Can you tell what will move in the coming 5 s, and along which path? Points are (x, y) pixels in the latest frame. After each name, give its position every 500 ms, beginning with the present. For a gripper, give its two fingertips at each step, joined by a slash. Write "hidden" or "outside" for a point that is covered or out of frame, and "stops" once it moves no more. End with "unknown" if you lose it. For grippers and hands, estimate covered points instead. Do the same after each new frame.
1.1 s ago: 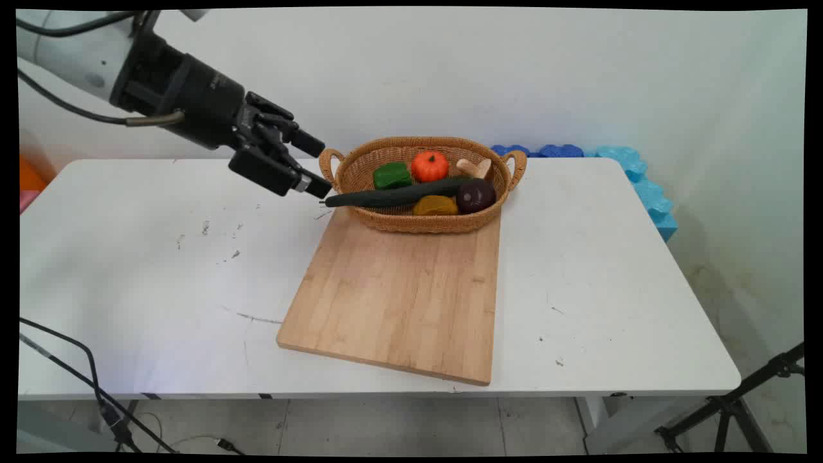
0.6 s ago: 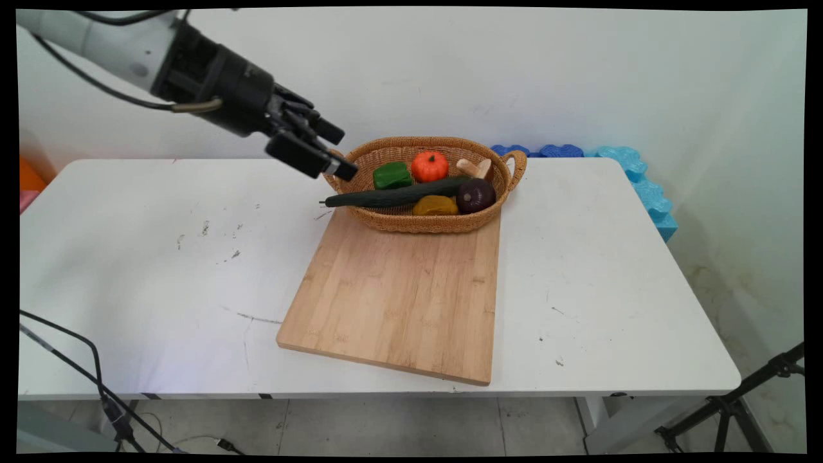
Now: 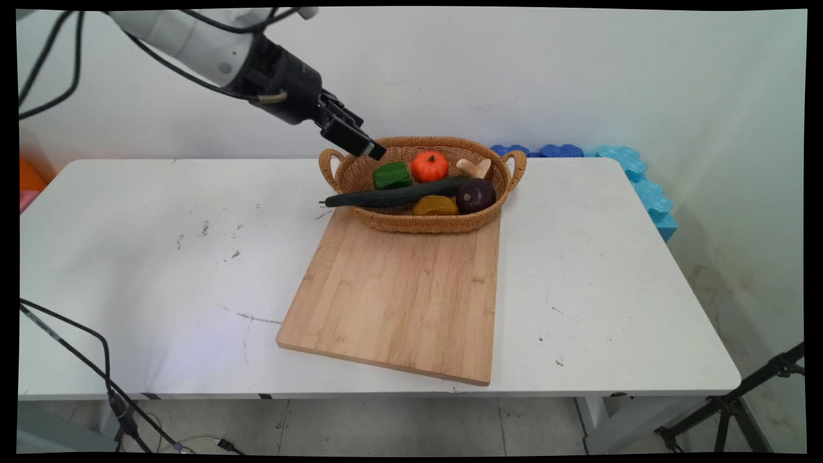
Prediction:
long dark green cucumber: (399, 194) (399, 194) (399, 194) (399, 194) (399, 194) (399, 194) (399, 194) (401, 191) (406, 174) (415, 147) (421, 153)
black robot gripper: (382, 154)/(360, 125) (373, 159)/(360, 140) (363, 176)/(352, 162) (364, 190)/(354, 174) (369, 199)/(359, 181) (373, 203)/(364, 186) (372, 202)/(366, 189) (371, 197)/(367, 187) (373, 180)/(369, 169) (376, 153)/(376, 143) (375, 156)/(380, 145)

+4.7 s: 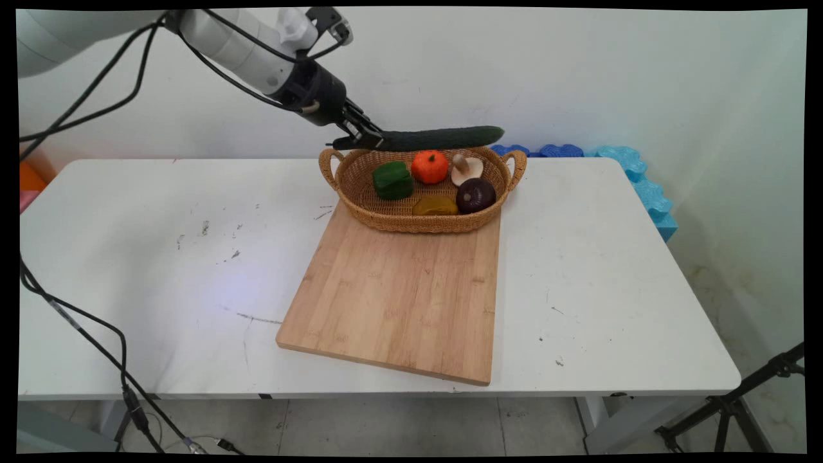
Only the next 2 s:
long dark green cucumber: (419, 139) (422, 165) (415, 213) (409, 262) (404, 298)
black robot gripper: (378, 144)/(381, 134) (372, 167)/(379, 155) (364, 213)/(371, 201) (356, 261)/(363, 247) (350, 296)/(356, 282)

